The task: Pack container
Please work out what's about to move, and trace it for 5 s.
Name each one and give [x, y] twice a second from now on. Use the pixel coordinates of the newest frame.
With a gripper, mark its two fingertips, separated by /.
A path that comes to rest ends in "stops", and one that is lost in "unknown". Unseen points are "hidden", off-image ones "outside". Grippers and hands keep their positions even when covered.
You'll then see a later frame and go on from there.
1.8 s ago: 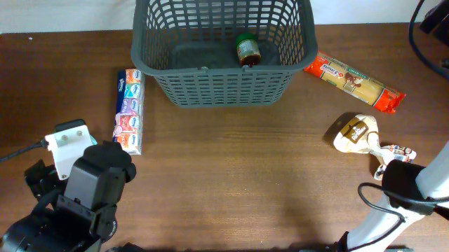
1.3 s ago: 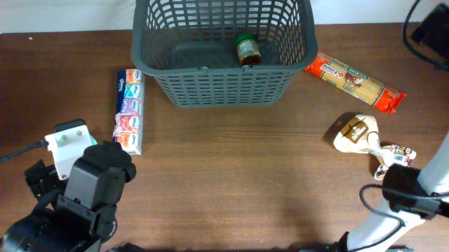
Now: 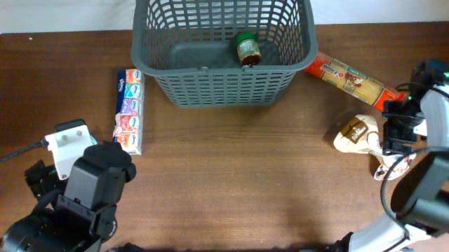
cream and brown snack bag: [373, 146] [373, 146] [373, 146] [373, 146] [372, 146] [372, 147] [372, 147] [375, 151] [380, 141] [435, 28] [362, 33]
robot's right gripper: [385, 123]/[384, 153] [386, 122]/[378, 150] [384, 135]/[374, 161] [390, 137]/[381, 164] [385, 140]/[377, 167] [381, 145]/[374, 172] [381, 145]/[374, 172] [377, 159]/[377, 160] [379, 140]/[379, 140] outside outside

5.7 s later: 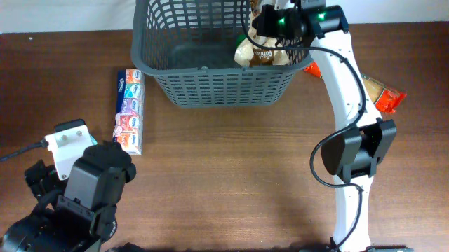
cream and brown snack bag: [261, 39] [261, 48] [261, 57] [261, 59] stops
green-lidded jar: [247, 50] [242, 50] [236, 50] [232, 52] [229, 54] [228, 56] stops
robot's right gripper: [256, 25]/[256, 25] [260, 37]/[261, 37] [257, 36]/[269, 38] [246, 8]/[265, 11] outside outside [413, 21]/[413, 61] [406, 30]/[400, 67] [371, 49]/[360, 78] [363, 72]/[352, 96] [371, 76]/[361, 100]

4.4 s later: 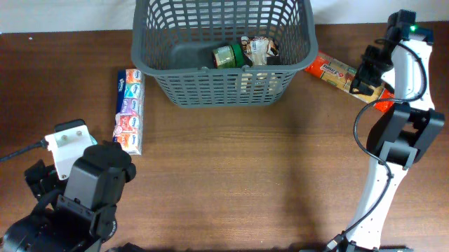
orange spaghetti packet: [355, 82] [355, 82] [355, 82] [355, 82] [354, 82] [359, 81] [380, 64] [389, 7] [270, 26] [252, 30] [252, 44]
robot's right gripper: [362, 67]/[351, 92] [370, 76]/[360, 100] [368, 81]/[359, 105] [364, 81]/[356, 105] [361, 84]/[357, 102] [360, 89]/[360, 90] [409, 67]/[409, 69] outside outside outside [258, 21]/[260, 22]

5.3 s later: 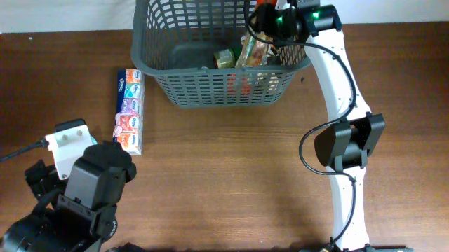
orange spaghetti packet: [253, 49] [247, 54] [244, 57] stops
green-lidded jar: [227, 59] [224, 53] [221, 50] stops
robot's left gripper: [52, 161]/[107, 146] [52, 161]/[107, 146] [52, 161]/[107, 146] [52, 161]/[107, 146] [52, 161]/[107, 146] [56, 160]/[110, 145] [108, 154]/[156, 148] [78, 107]/[122, 91] [81, 113]/[117, 101] [88, 115]/[123, 109] [98, 101]/[132, 97]
robot's right gripper: [250, 20]/[267, 26] [240, 6]/[259, 13] outside outside [448, 57]/outside [435, 72]/outside stops

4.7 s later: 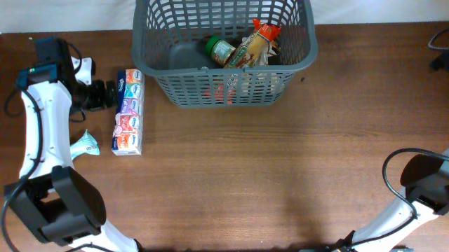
multicolour tissue multipack: [129, 111] [129, 111] [129, 111] [129, 111] [129, 110] [128, 109] [139, 66] [152, 13] [188, 10] [195, 28] [194, 41]
robot's left gripper: [84, 106]/[119, 100] [108, 103]/[140, 101] [111, 106]/[142, 104] [120, 113]/[150, 112] [122, 123]/[152, 121] [130, 120]/[134, 120] [88, 80]/[94, 78] outside outside [192, 32]/[198, 32] [179, 34]/[212, 34]

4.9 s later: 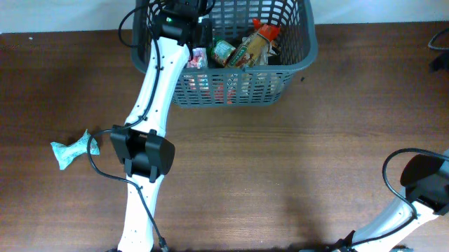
robot's left gripper: [182, 34]/[209, 34] [171, 22]/[206, 21] [74, 23]/[130, 14] [24, 87]/[52, 49] [70, 150]/[70, 117] [78, 161]/[75, 130] [83, 166]/[78, 137] [73, 169]/[66, 140] [78, 174]/[72, 147] [80, 175]/[74, 147] [79, 160]/[79, 159]

